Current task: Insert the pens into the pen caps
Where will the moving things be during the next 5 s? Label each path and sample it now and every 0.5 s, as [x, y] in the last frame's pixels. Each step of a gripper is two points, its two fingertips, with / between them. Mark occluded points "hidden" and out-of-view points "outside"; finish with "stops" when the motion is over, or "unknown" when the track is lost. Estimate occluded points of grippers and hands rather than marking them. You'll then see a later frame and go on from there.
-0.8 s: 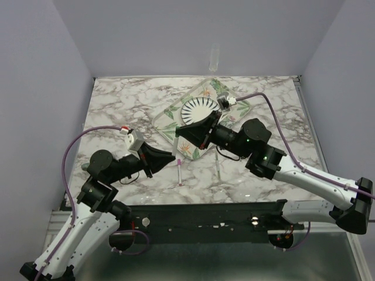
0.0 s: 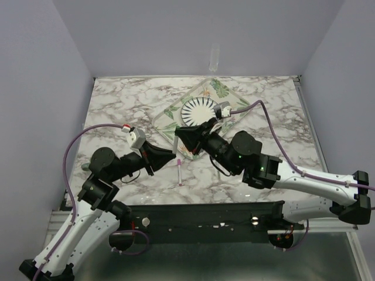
robot's left gripper: [175, 152]/[175, 153] [174, 147]/[174, 148] [174, 148]/[174, 149] [173, 147]/[173, 148] [175, 147]/[176, 148] [181, 141]/[182, 146] [181, 147]/[181, 147] [178, 151]/[178, 151] [178, 153]/[178, 153] [179, 152]/[179, 152] [184, 149]/[184, 149]
robot's right gripper: [176, 130]/[178, 129] [173, 138]/[181, 131] [167, 135]/[175, 129] [167, 136]/[171, 132] [172, 134]/[172, 134] [173, 137]/[173, 137] [169, 149]/[180, 134] [169, 125]/[179, 110] [159, 132]/[163, 123] [162, 133]/[162, 133] [169, 130]/[169, 129]

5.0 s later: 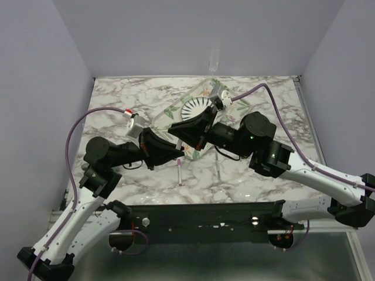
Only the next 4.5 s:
white pen with green cap: [180, 140] [182, 141] [184, 142] [185, 143] [181, 139] [174, 132] [169, 152] [163, 172] stops
robot's left gripper: [184, 149]/[184, 149] [188, 144]/[188, 144] [189, 147]/[189, 147] [185, 153]/[185, 153] [183, 151]/[183, 151] [178, 136]/[178, 136] [164, 167]/[164, 167] [165, 178]/[166, 177] [155, 169]/[171, 163] [150, 133]/[166, 138]
robot's right gripper: [169, 130]/[169, 129] [175, 125]/[175, 125] [173, 131]/[173, 131] [171, 142]/[171, 141] [171, 135]/[172, 134] [185, 145]/[195, 133] [217, 160]/[229, 154] [223, 160]/[236, 154] [220, 160]/[233, 155] [211, 158]/[227, 153]

